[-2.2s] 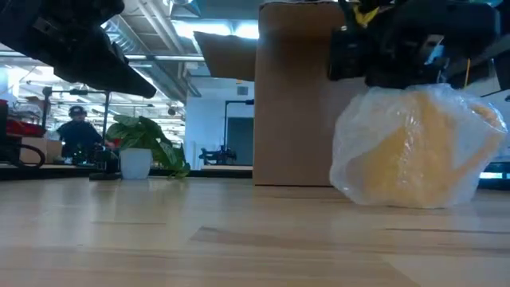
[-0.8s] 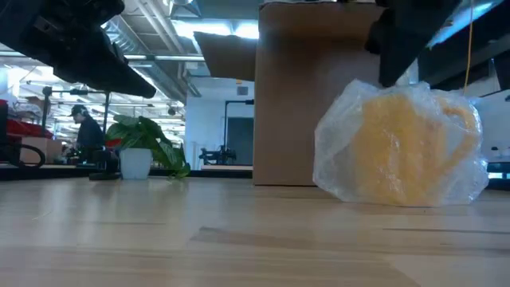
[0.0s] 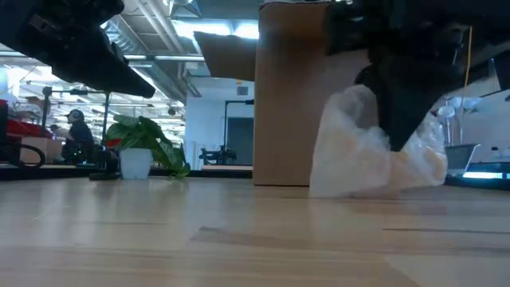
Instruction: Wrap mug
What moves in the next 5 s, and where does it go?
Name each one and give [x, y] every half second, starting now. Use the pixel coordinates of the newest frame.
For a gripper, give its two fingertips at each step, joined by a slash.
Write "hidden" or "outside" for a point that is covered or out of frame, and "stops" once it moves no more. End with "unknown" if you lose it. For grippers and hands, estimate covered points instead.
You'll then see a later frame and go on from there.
bubble-wrapped yellow mug: [378, 144] [365, 148] [367, 153] [368, 135] [356, 63] [327, 4] hidden hidden hidden hidden hidden
right gripper: [395, 151]/[384, 143] [363, 120]/[360, 120] [357, 138]/[359, 138] [358, 122]/[363, 124] [359, 49]/[367, 57] outside outside outside outside outside outside

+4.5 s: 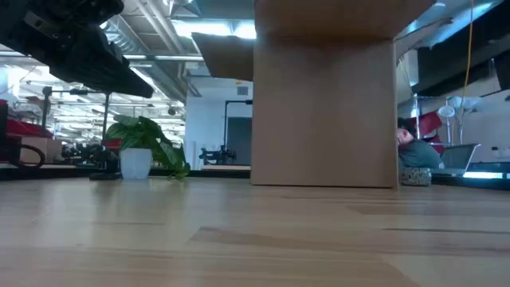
open cardboard box: [323, 97] [322, 102] [322, 106] [319, 107] [317, 100] [317, 99] [317, 99] [317, 99] [310, 97] [291, 93] [278, 90]
left gripper: [148, 96]/[152, 90] [148, 96]/[152, 90] [148, 96]/[152, 90] [148, 105]/[152, 98] stops
right gripper: outside outside [280, 86]/[287, 92] [277, 85]/[286, 91] [278, 48]/[290, 56] [288, 33]/[297, 45] [296, 31]/[302, 45] [300, 27]/[305, 40] [297, 23]/[302, 34] [284, 29]/[289, 36] [273, 34]/[278, 37]

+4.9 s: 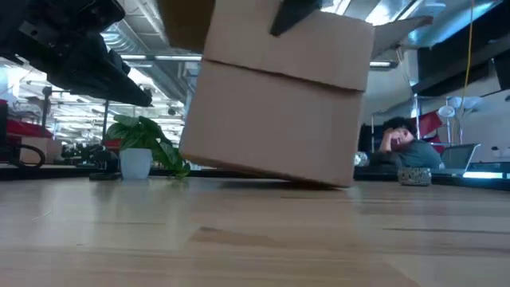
open cardboard box: [277, 89] [282, 91] [288, 92] stops
left gripper: [147, 106]/[151, 100] [141, 101]/[146, 94] [135, 96]/[141, 89] [131, 92]/[138, 86] outside outside outside outside outside outside outside
right gripper: [273, 34]/[278, 37] outside outside outside outside [322, 43]/[335, 26] [350, 58]/[363, 39] [364, 88]/[372, 73] outside outside outside

